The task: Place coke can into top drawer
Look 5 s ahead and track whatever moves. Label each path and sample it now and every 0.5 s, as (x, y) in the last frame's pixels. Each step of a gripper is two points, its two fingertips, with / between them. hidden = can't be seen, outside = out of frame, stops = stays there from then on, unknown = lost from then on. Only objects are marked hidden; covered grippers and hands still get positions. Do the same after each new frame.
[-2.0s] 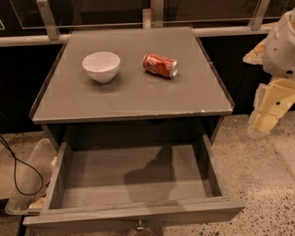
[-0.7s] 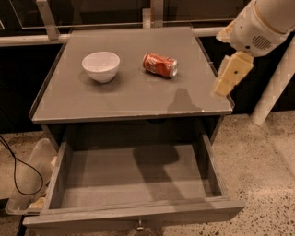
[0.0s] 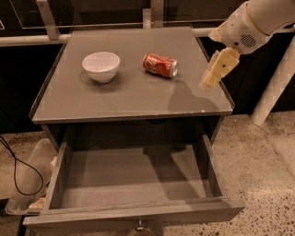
robot gripper with yellow fingers: (204, 88)/(209, 35) (194, 88)/(201, 40) (184, 85)/(194, 45) (175, 81)/(186, 49) (165, 76)/(178, 47) (160, 74)/(175, 42) (154, 78)/(171, 46) (153, 83)/(168, 52) (153, 81)/(165, 55) (154, 77)/(164, 56) (155, 74)/(164, 57)

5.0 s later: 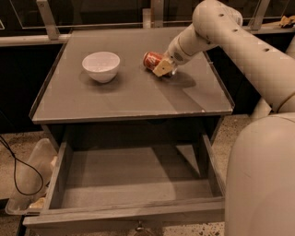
red coke can: (160, 64) (160, 64) (161, 64) (166, 59) (177, 64) (187, 78) (194, 100) (186, 122) (178, 129) (162, 145) (153, 154)
robot gripper with yellow fingers: (155, 74)/(164, 57) (156, 74)/(164, 56) (158, 74)/(166, 55) (164, 70)/(172, 49) (175, 77)/(182, 52) (185, 92)/(192, 65) (191, 117)/(200, 88) (183, 138)/(191, 110) (176, 144)/(183, 117) (161, 160)/(167, 134) (151, 168)/(158, 143)

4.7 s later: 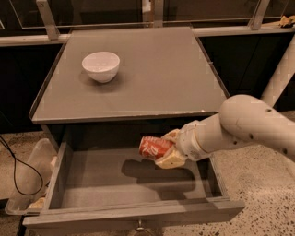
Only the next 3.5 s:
red coke can: (158, 149) (150, 156) (147, 159) (146, 159) (146, 159) (147, 159) (146, 160) (145, 162)
robot gripper with yellow fingers: (157, 164)/(163, 138) (148, 170)/(156, 145) (145, 172)/(153, 148) (143, 171)/(152, 149) (143, 171)/(152, 149) (143, 171)/(153, 149) (142, 174)/(152, 150) (140, 183)/(155, 145)

